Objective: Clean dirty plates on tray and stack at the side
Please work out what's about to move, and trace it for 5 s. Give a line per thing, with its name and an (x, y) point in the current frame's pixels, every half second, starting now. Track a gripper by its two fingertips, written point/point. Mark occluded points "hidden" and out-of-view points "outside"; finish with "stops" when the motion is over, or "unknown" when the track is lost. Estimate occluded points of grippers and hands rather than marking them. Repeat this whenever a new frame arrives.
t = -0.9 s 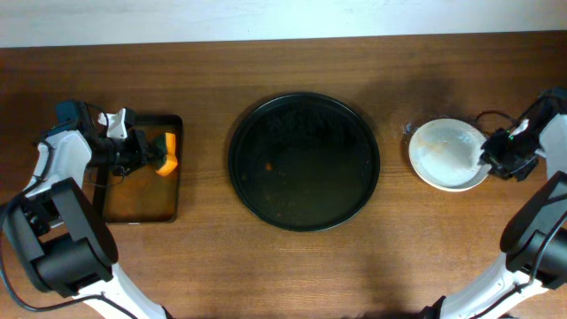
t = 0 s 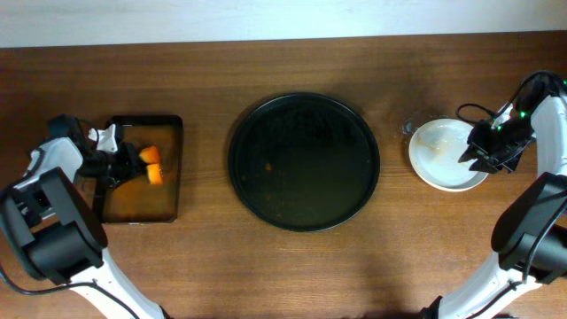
orange and green sponge: (151, 165) (127, 163) (141, 173) stops
robot's left gripper: (150, 170)/(150, 170) (119, 156)/(119, 156) (140, 180)/(142, 180) (115, 170)/(156, 161) (131, 184)/(174, 172) (127, 208)/(174, 196) (126, 229)/(174, 218) stops
robot's right gripper: (459, 161)/(468, 168) (459, 162)/(468, 168) (459, 162)/(467, 168) (458, 162)/(467, 169) (464, 142)/(477, 147) (409, 172)/(457, 172) (415, 195)/(465, 194) (411, 184)/(463, 178) (392, 192)/(442, 179) (389, 199)/(435, 191) (389, 199)/(435, 191)

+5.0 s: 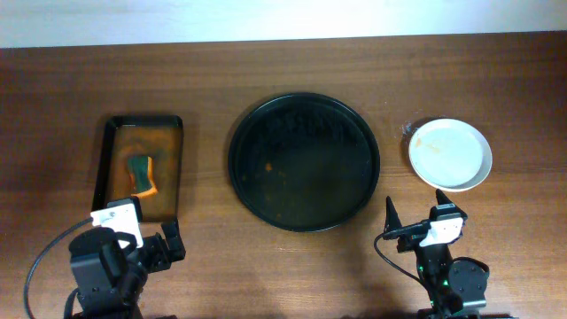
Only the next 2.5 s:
robot's left gripper: (127, 231)/(175, 220) (140, 226)/(189, 222) (146, 203)/(193, 202) stops

